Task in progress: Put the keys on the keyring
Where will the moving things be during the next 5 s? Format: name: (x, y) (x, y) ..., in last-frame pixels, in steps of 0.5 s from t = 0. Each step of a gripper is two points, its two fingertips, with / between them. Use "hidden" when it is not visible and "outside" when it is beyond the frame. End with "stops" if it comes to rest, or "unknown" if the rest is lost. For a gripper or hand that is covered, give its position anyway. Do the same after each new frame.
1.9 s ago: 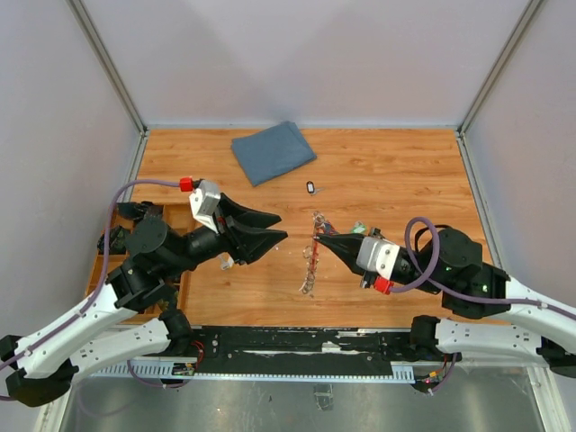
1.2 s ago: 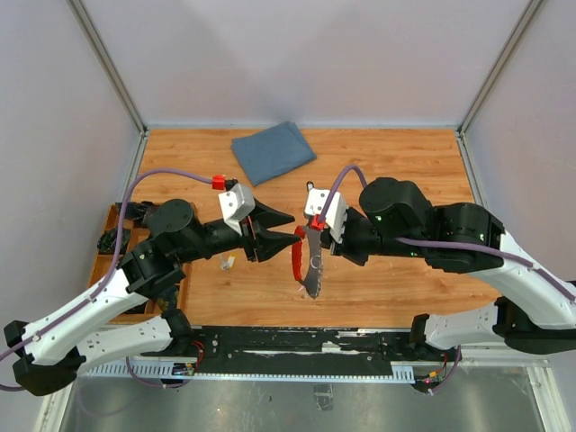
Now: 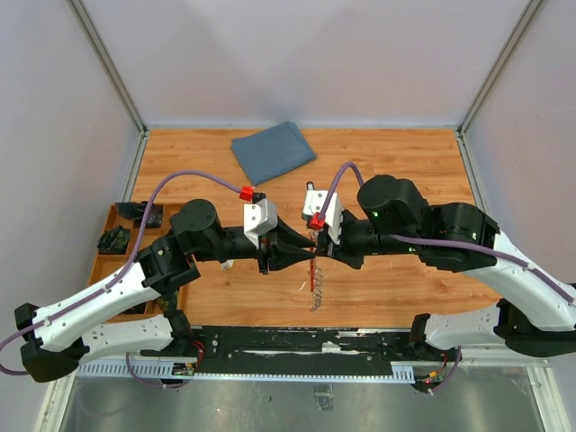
metal keyring holder with red handle: (315, 270) (318, 273) (305, 266) (303, 268) (305, 267) (310, 265) (314, 264) (315, 271) (314, 277) stops
robot's left gripper: (315, 246)/(315, 255) (316, 250)/(316, 250) (304, 244)/(304, 244) (299, 245)/(299, 245) (299, 245)/(299, 245) (298, 242)/(298, 248) (297, 242)/(298, 250) (307, 246)/(309, 256) (310, 247)/(312, 260) (315, 259)/(316, 265) (314, 258)/(314, 258)
robot's right gripper: (315, 252)/(315, 251) (318, 253)/(318, 251) (324, 256)/(326, 245) (311, 249)/(312, 242) (304, 250)/(305, 243) (305, 246)/(305, 245) (320, 251)/(321, 251) (328, 262)/(328, 262) (322, 263)/(323, 263) (317, 262)/(317, 261) (319, 262)/(320, 251)

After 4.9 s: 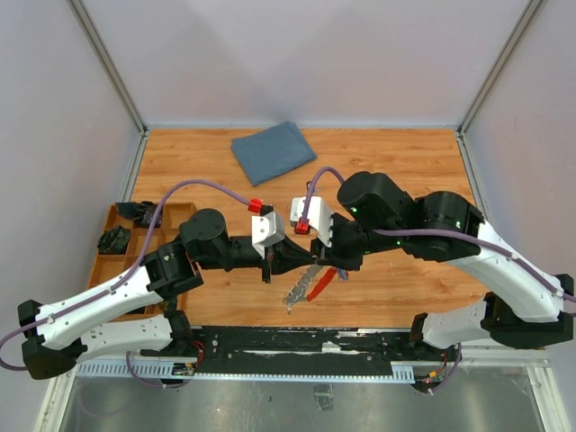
metal keyring holder with red handle: (313, 278) (304, 271) (300, 266) (304, 268) (314, 275) (310, 277) (320, 272) (321, 272) (317, 273) (312, 273) (307, 275)
robot's left gripper: (315, 260)/(315, 260) (302, 254)/(302, 254) (301, 248)/(301, 248) (302, 251)/(302, 251) (306, 258)/(306, 258) (305, 257)/(305, 257) (305, 247)/(305, 256) (314, 250)/(315, 259) (316, 251)/(317, 256) (314, 255)/(314, 255) (306, 258)/(306, 258)
robot's right gripper: (318, 262)/(318, 256) (324, 256)/(326, 247) (313, 252)/(314, 244) (304, 256)/(306, 246) (305, 257)/(306, 248) (304, 257)/(304, 257) (312, 253)/(312, 253) (316, 254)/(316, 253) (317, 256)/(317, 255) (318, 258)/(318, 248) (321, 260)/(321, 254)

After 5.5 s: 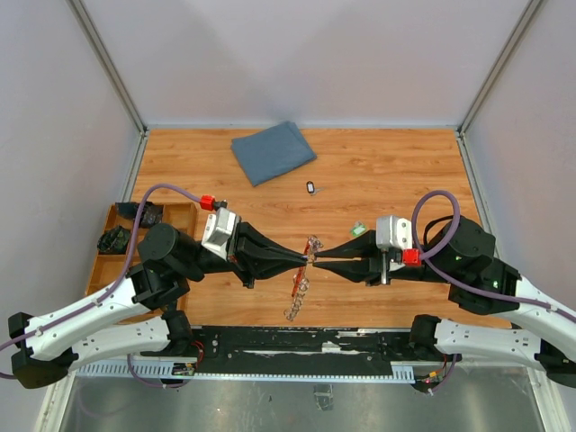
metal keyring holder with red handle: (301, 278) (311, 279) (309, 282) (311, 275) (313, 274) (307, 272) (303, 273) (306, 278) (310, 272) (307, 279) (309, 282)
robot's left gripper: (306, 260)/(306, 260) (306, 260)/(306, 260) (307, 256)/(307, 262) (309, 254)/(310, 258) (309, 258)/(309, 258) (301, 254)/(301, 254) (301, 256)/(301, 256) (302, 258)/(302, 258) (303, 258)/(303, 258) (300, 250)/(300, 264) (290, 237)/(294, 252)
robot's right gripper: (312, 262)/(312, 256) (307, 265)/(307, 258) (308, 260)/(308, 260) (313, 260)/(313, 259) (311, 259)/(311, 259) (321, 259)/(321, 250) (311, 257)/(312, 248) (305, 259)/(305, 250) (301, 259)/(301, 256) (310, 260)/(310, 259) (318, 269)/(318, 268)

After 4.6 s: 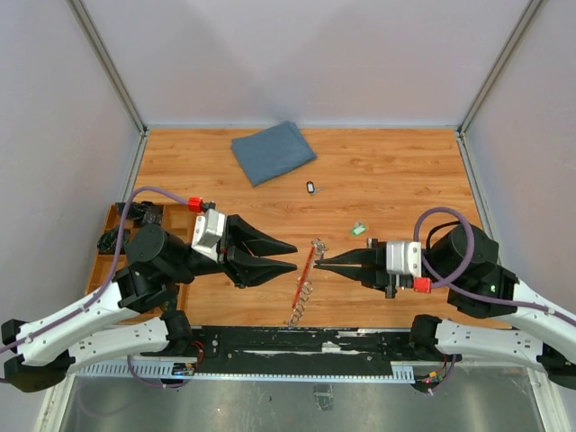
metal keyring holder with red handle: (305, 282) (311, 282) (314, 275) (319, 272) (321, 275) (320, 276) (321, 275) (322, 275) (322, 270) (322, 265) (322, 264)
key with yellow tag: hidden (227, 263) (227, 263) hidden (227, 263) (227, 263) (228, 263) (229, 264) (251, 246) (273, 227) (290, 221)
robot's left gripper: (296, 249)/(297, 265) (290, 234)/(296, 247) (271, 221)/(284, 228) (236, 252)/(248, 251) (221, 275)/(230, 269) (221, 274)/(228, 269) (225, 269)/(227, 267) (224, 267)/(224, 267) (248, 232)/(248, 232) (271, 212)/(271, 212) (296, 215)/(296, 215)

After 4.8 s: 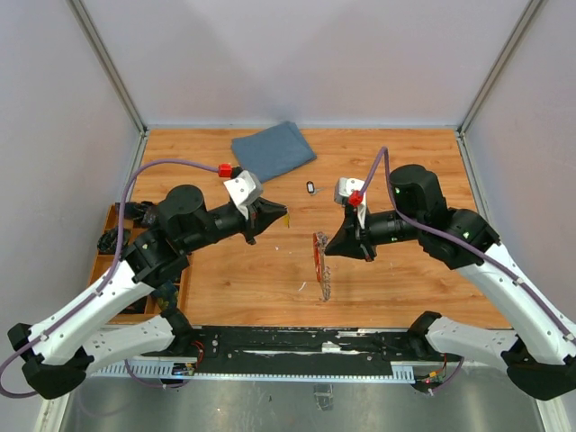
metal keyring holder with red handle: (321, 265) (323, 261) (324, 258) (326, 258) (326, 263) (327, 266) (326, 264) (330, 259) (334, 253) (334, 247) (334, 237)
key with yellow tag: (286, 218) (297, 227) (307, 237) (318, 245) (318, 246) (318, 247) (319, 247) (320, 245) (320, 243) (321, 238) (325, 230)
robot's left gripper: (287, 210)/(287, 210) (313, 230)/(313, 230) (318, 237)/(318, 237) (317, 238)/(317, 238) (320, 240)/(320, 240) (321, 241)/(321, 241) (321, 240)/(321, 240) (321, 239)/(321, 239) (321, 237)/(321, 237) (323, 232)/(323, 232) (325, 224)/(326, 228)
robot's right gripper: (325, 252)/(325, 251) (329, 263)/(329, 263) (330, 248)/(330, 247) (332, 240)/(332, 240) (331, 241)/(330, 241) (330, 242)/(329, 241) (329, 240)/(329, 240) (333, 235)/(332, 234) (332, 228)/(332, 228) (333, 221)/(333, 221) (335, 212)/(335, 212)

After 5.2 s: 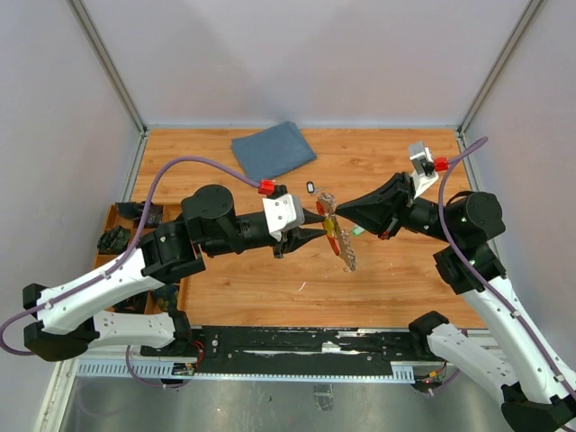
metal keyring holder with red handle: (335, 231) (337, 238) (345, 245) (346, 243) (346, 245) (344, 245) (338, 247) (333, 255) (329, 255) stops
key with yellow tag: (328, 227) (334, 230) (339, 238) (339, 238) (339, 239) (338, 239) (330, 240) (323, 250) stops
robot's left gripper: (325, 221)/(328, 231) (321, 212)/(326, 226) (329, 212)/(333, 227) (339, 220)/(342, 232) (346, 225)/(347, 229) (345, 227)/(345, 227) (339, 225)/(339, 225) (327, 242)/(327, 242) stops
robot's right gripper: (337, 207)/(337, 206) (345, 210)/(345, 210) (350, 219)/(350, 219) (350, 219)/(350, 219) (351, 220)/(351, 219) (350, 224)/(350, 221) (353, 242)/(354, 227) (344, 248)/(344, 234) (335, 250)/(335, 237) (329, 247)/(329, 237) (328, 243)/(328, 242)

